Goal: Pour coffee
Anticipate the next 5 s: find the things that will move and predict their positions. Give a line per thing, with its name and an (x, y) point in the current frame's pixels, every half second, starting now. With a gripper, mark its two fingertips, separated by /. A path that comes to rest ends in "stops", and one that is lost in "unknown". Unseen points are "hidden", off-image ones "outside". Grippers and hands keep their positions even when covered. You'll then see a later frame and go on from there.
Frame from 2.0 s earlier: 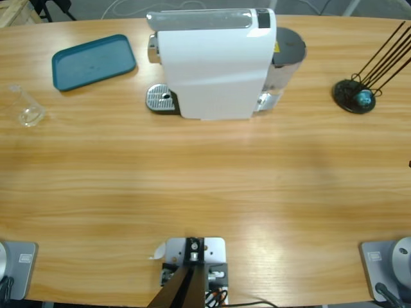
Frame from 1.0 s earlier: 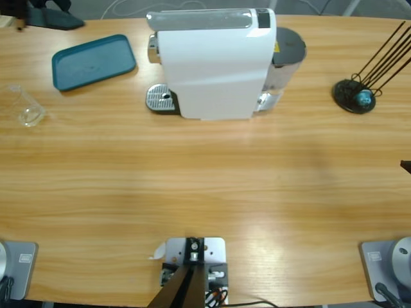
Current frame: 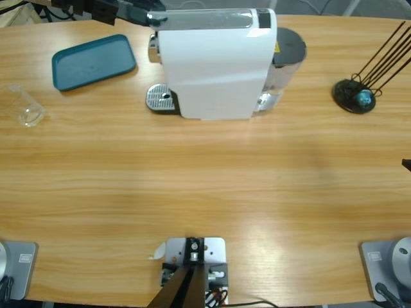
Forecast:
silver coffee machine lever: (200, 20) (237, 8) (246, 6) stops
left gripper: (165, 21)/(166, 10) outside outside (80, 146)/(54, 110) (90, 147)/(64, 114) (97, 141)/(71, 109) (101, 144)/(76, 112) (102, 144)/(77, 113) (103, 144)/(77, 113) (103, 145)/(78, 113) (104, 148)/(79, 115)
right gripper: (401, 162)/(410, 128) (401, 162)/(410, 128) outside (360, 82)/(369, 75) (353, 104)/(361, 92) (353, 103)/(362, 89) (353, 101)/(361, 90) (354, 104)/(362, 91) (354, 102)/(363, 91) (355, 100)/(363, 92) (356, 100)/(364, 92)

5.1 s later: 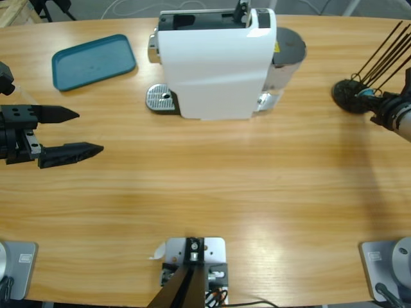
blue coffee capsule: (365, 96) (383, 71) hidden (395, 18) hidden (161, 6) (177, 4) (178, 9) (177, 15) hidden hidden
left gripper: (104, 148)/(80, 116) (106, 150)/(82, 118) (116, 152)/(92, 119) (92, 169)/(72, 126) (55, 190)/(38, 138) (53, 184)/(35, 134) (54, 181)/(35, 131) (54, 182)/(34, 133) (56, 180)/(36, 132) (58, 178)/(37, 129) (54, 172)/(32, 122)
right gripper: (356, 99)/(364, 92) (376, 75)/(384, 68) outside (395, 24)/(402, 12) outside (162, 10)/(168, 1) (178, 7)/(181, 0) (179, 14)/(182, 3) (174, 20)/(179, 7) (166, 25)/(184, 5) outside

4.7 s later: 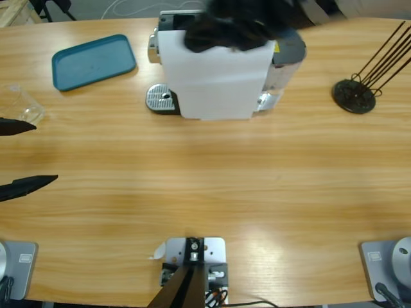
silver coffee machine lever: hidden (246, 6) (236, 8) (216, 15) (199, 20) stops
clear glass cup: (21, 106) (21, 106) (21, 106) (21, 106) (21, 106) (21, 106) (21, 106) (21, 106) (21, 106) (34, 101) (67, 90)
left gripper: (58, 176)/(37, 128) (51, 169)/(29, 119) (43, 166)/(18, 116) (43, 167)/(18, 118) (42, 169)/(18, 119) outside (6, 92)/(0, 76) (24, 92)/(1, 77) (32, 96)/(10, 83) (50, 98)/(30, 82) (83, 96)/(66, 70)
right gripper: (186, 44)/(207, 12) outside outside outside outside outside (272, 75)/(324, 31) (260, 80)/(313, 39) (248, 86)/(298, 46) (258, 89)/(307, 47) (301, 90)/(349, 36)

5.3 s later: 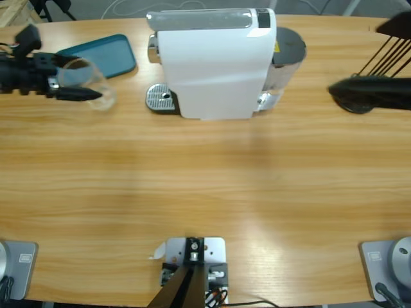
clear glass cup: (87, 83) (136, 78) (154, 82) stops
left gripper: (103, 96)/(88, 63) (148, 88)/(139, 56) (167, 90)/(160, 59) (155, 92)/(147, 62) (135, 93)/(124, 62) (107, 123)/(90, 90) (104, 126)/(83, 95) (104, 125)/(82, 94) (104, 125)/(83, 94) stops
right gripper: (328, 90)/(375, 30) (363, 91)/(410, 31) (372, 89)/(410, 30) (375, 72)/(410, 19) (375, 45)/(410, 3) outside outside outside outside outside outside

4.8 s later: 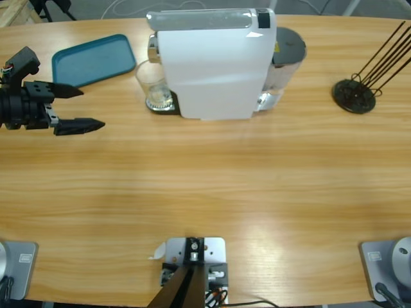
right gripper: outside (283, 26)/(301, 6) (319, 65)/(334, 54) (283, 82)/(320, 51) (299, 120)/(330, 86) (310, 142)/(338, 105) (314, 138)/(343, 103) (317, 137)/(346, 103) stops

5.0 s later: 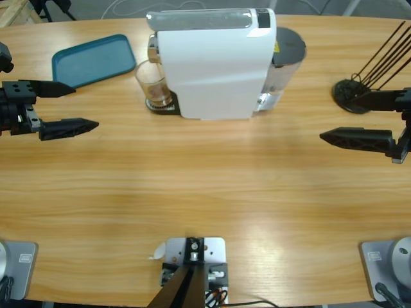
clear glass cup: (154, 84) (154, 84) (154, 84) (154, 84) (154, 84) (154, 84) (154, 84) (133, 76) (72, 48) (80, 53) (80, 54)
left gripper: (100, 124)/(76, 91) (100, 126)/(77, 92) (110, 110)/(88, 78) (121, 94)/(100, 64) (143, 89)/(128, 59) (161, 89)/(147, 60) (169, 90)/(157, 63) (146, 75)/(132, 54) (86, 39)/(71, 26) (91, 40)/(77, 32) (86, 33)/(68, 22)
right gripper: (319, 135)/(349, 101) (319, 136)/(349, 102) (319, 136)/(349, 102) (319, 135)/(349, 102) (319, 135)/(349, 102) (319, 135)/(349, 102) (317, 136)/(347, 103) (317, 136)/(346, 103) (313, 135)/(342, 104) (308, 136)/(338, 106) (309, 136)/(339, 106)

